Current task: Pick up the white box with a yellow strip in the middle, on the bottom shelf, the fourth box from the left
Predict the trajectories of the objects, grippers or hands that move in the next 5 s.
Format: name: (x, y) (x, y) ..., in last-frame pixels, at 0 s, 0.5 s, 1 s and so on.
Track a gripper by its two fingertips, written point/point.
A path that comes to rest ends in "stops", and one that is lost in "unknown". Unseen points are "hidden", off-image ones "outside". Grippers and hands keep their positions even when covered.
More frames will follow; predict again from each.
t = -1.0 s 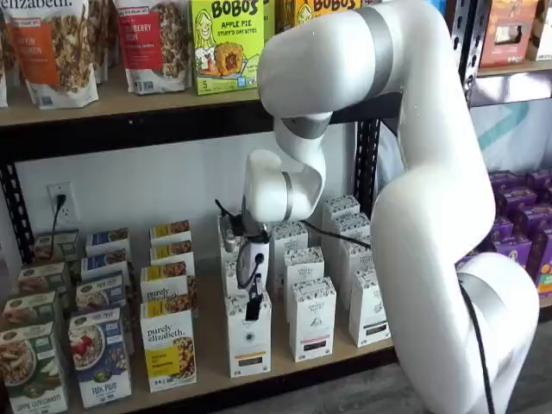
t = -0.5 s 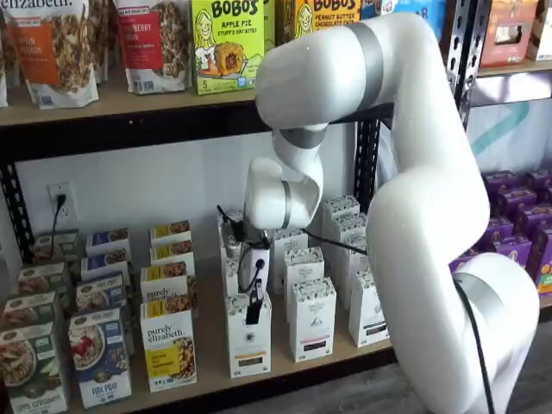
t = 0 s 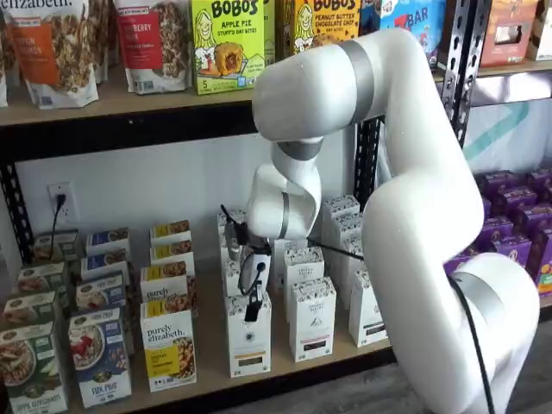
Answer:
white box with yellow strip: (248, 335) (248, 335) (248, 335) (248, 335) (248, 335) (248, 335) (249, 336) (250, 337) (251, 339) (253, 346) (255, 352)
gripper: (251, 317)/(244, 289) (254, 316)/(247, 288) (257, 317)/(250, 290) (257, 320)/(250, 295) (256, 322)/(249, 296) (256, 321)/(251, 301) (256, 322)/(251, 301) (256, 320)/(252, 305) (258, 321)/(254, 307) (260, 327)/(256, 312) (264, 337)/(259, 322)

